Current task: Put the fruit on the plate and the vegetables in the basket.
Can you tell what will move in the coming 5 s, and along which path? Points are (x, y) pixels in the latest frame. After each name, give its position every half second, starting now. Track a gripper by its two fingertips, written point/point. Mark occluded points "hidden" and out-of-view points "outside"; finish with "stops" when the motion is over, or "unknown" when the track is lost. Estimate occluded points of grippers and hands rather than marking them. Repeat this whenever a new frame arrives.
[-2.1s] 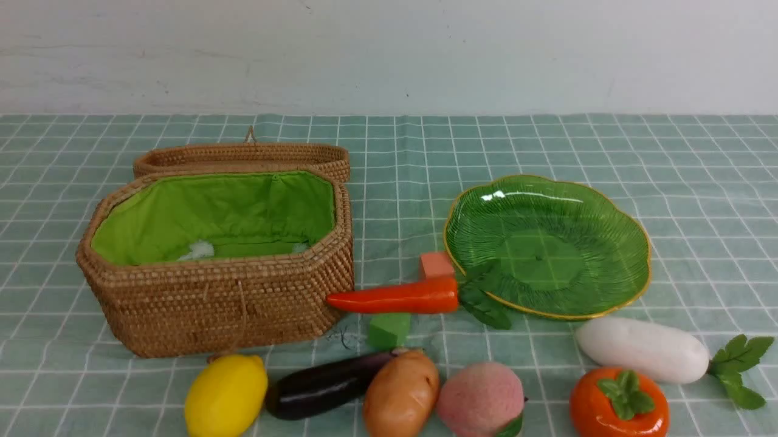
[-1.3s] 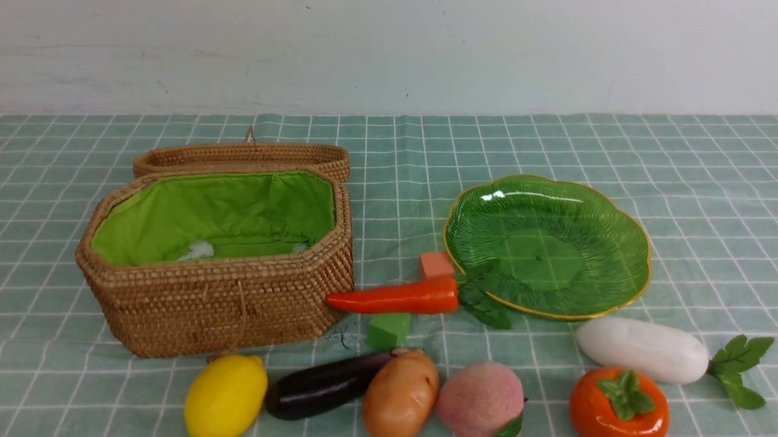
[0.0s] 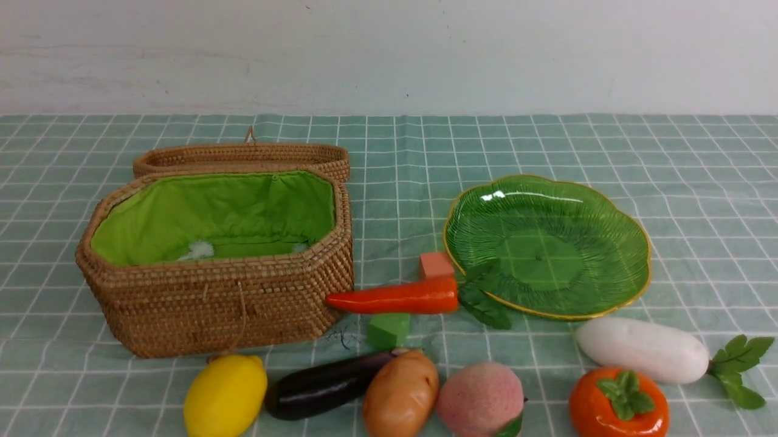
yellow lemon: (226, 396) (226, 396) (226, 396) (226, 396) (226, 396) (219, 399) (202, 404) (221, 379) (396, 265) (526, 226) (554, 235)
robot's left gripper: outside outside/(12, 271) (53, 410)/(88, 407) (78, 395)/(153, 402) (152, 371)/(220, 395) (186, 373)/(248, 396) (185, 390)/(238, 411) (197, 366)/(252, 389) (368, 249)/(419, 287) (511, 205)/(558, 235) (538, 228)/(585, 250)

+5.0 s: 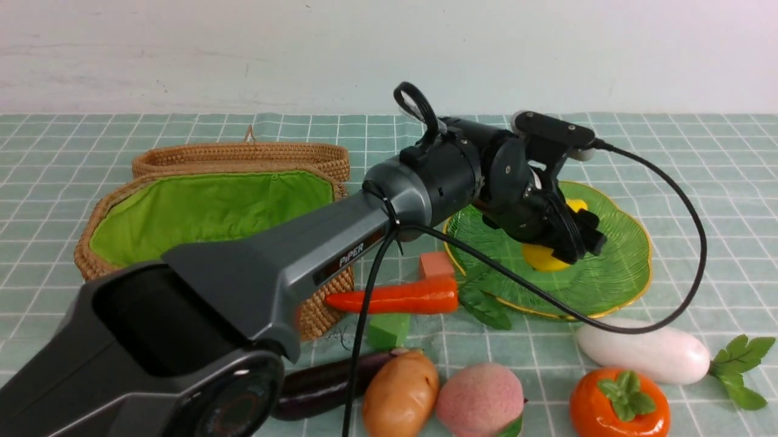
yellow lemon: (554, 235) (548, 257) (547, 263) stops
orange carrot with green leaves: (419, 296) (419, 296) (419, 296) (419, 296) (419, 296) (419, 295) (418, 291) (417, 288) (432, 187) (241, 163) hidden
robot's left gripper: (538, 228)/(585, 250) (530, 253)/(585, 272) (509, 219)/(564, 247) (453, 230)/(476, 267) (439, 253)/(459, 290) (435, 273)/(454, 309) (424, 288)/(444, 320) (427, 287)/(444, 312) (447, 196)/(469, 222) (258, 94)/(278, 125) (226, 217)/(236, 247)

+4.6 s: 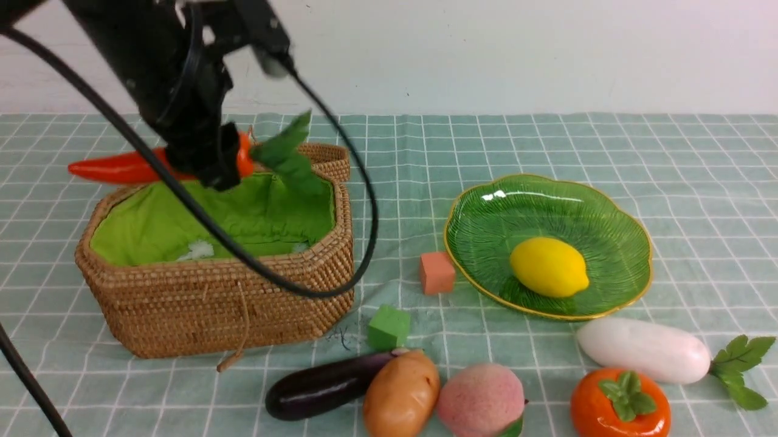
dark purple eggplant: (333, 384) (333, 384) (333, 384) (333, 384) (333, 384) (333, 384) (327, 366) (320, 344) (245, 229) (201, 174) (229, 244)
robot's left gripper: (218, 153)/(232, 183) (228, 216)/(239, 244) (230, 204)/(252, 253) (199, 128)/(228, 185) (305, 284)/(319, 352) (322, 351)/(342, 406) (318, 378)/(336, 427) (301, 356)/(311, 396) (227, 196)/(248, 240) (178, 180)/(192, 219) (182, 192)/(211, 252)

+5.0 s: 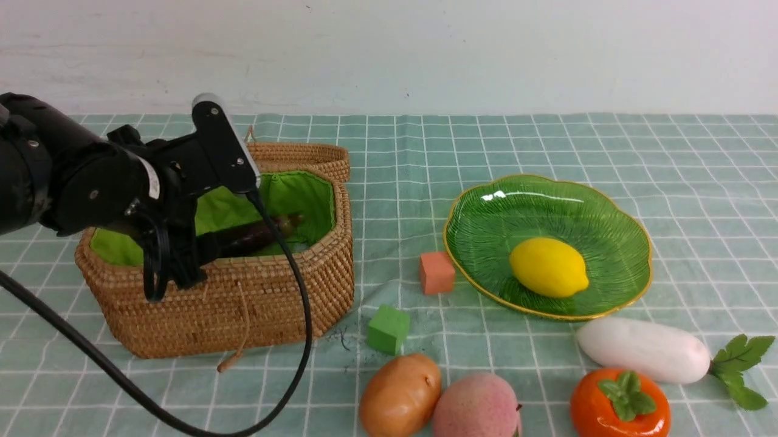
brown potato: (400, 397) (400, 397) (400, 397) (391, 395) (382, 389) (330, 297) (234, 197) (202, 242) (209, 241) stops
robot's left gripper: (182, 192)/(211, 252) (378, 318)/(415, 361) (366, 356)/(429, 394) (363, 375)/(409, 406) (356, 377)/(397, 409) (338, 324)/(381, 359) (184, 151)/(208, 163) (178, 180)/(220, 196) outside/(6, 124) outside outside

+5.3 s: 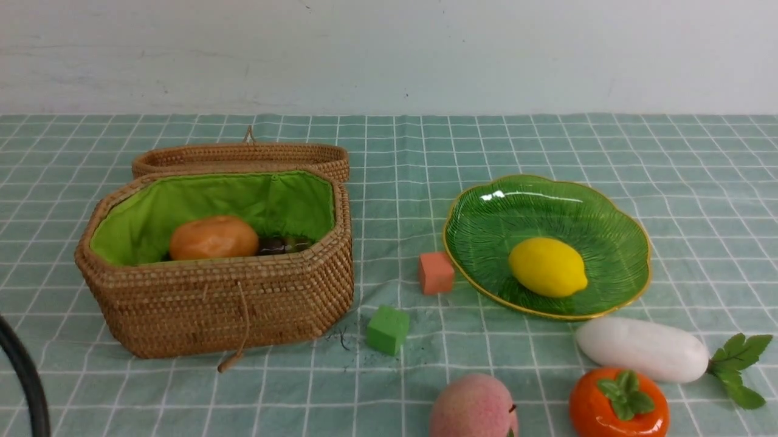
robot's right gripper: outside outside outside outside outside outside outside outside outside outside (754, 336)/outside

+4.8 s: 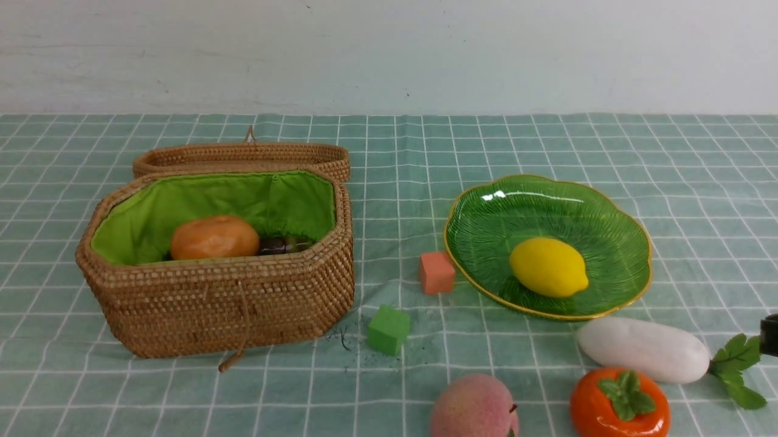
orange persimmon: (620, 407) (620, 407) (620, 407) (620, 407) (610, 401) (603, 397) (607, 400) (619, 412) (585, 384) (579, 248) (573, 223)
robot's right gripper: (768, 328)/outside (739, 341)/(773, 341) (656, 373)/(710, 370) (629, 391)/(692, 406) (597, 392)/(652, 413) (595, 391)/(644, 410) (595, 390)/(643, 409) (607, 399)/(657, 415) (575, 370)/(619, 385) (571, 240)/(613, 252) (585, 156)/(624, 172)

